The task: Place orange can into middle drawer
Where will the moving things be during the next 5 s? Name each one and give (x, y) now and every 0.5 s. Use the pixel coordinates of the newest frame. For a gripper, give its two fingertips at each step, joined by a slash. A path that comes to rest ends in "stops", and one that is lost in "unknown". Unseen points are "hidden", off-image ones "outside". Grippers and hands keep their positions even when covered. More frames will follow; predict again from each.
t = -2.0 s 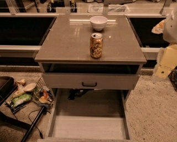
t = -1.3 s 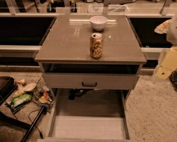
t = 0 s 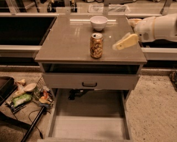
orange can: (96, 45) (96, 45) (96, 45) (95, 45) (93, 44) (94, 45) (98, 44) (107, 46) (116, 48) (106, 61) (101, 74)
robot gripper: (114, 47)/(128, 21) (101, 45)/(116, 22) (92, 46)/(104, 26) (86, 45)/(95, 29) (84, 42)/(89, 32) (85, 42)/(90, 33) (89, 41)/(94, 32) (97, 44)/(102, 33) (105, 47)/(111, 34) (96, 59)/(101, 48) (91, 72)/(97, 61)

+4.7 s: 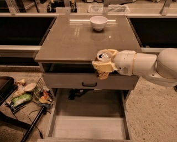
orange can: (103, 65) (100, 79) (97, 92) (91, 107) (90, 114) (92, 116) (93, 116) (91, 113) (90, 110) (89, 110) (89, 111)
robot gripper: (93, 64)/(98, 52) (90, 76)/(96, 66) (88, 89)/(94, 79) (83, 106)/(89, 95) (82, 114)/(87, 104) (85, 116)/(90, 107) (86, 116)/(90, 107) (85, 113)/(89, 104) (84, 111)/(87, 102) (83, 112)/(85, 103) (82, 113)/(85, 104)

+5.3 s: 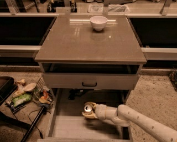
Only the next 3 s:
robot gripper: (82, 113)/(85, 104) (81, 114)/(84, 104) (82, 125)/(90, 97) (86, 126)/(93, 97) (94, 131)/(99, 100) (107, 129)/(112, 93) (116, 116)/(126, 78)

